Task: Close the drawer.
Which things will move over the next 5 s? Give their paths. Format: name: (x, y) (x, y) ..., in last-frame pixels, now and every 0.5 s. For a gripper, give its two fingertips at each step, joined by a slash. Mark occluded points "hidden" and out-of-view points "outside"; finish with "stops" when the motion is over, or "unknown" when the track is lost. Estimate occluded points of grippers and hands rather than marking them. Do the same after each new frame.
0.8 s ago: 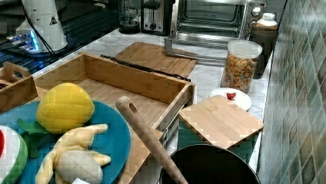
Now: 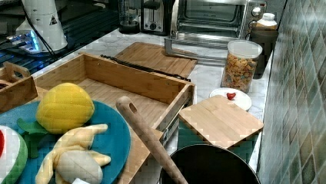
wooden drawer with black handle: (116, 95) (116, 95) (116, 95) (116, 95) (116, 95) (116, 95) (113, 97) (105, 103) (96, 110) (73, 130) (63, 140)
black robot gripper: outside outside (150, 45)/(152, 45) (156, 55)/(159, 56) (167, 62)/(170, 62) (155, 67)/(158, 68) (144, 72)/(147, 73) (135, 77)/(138, 78) (125, 82)/(128, 83) (105, 98)/(108, 99) (96, 107)/(100, 108)

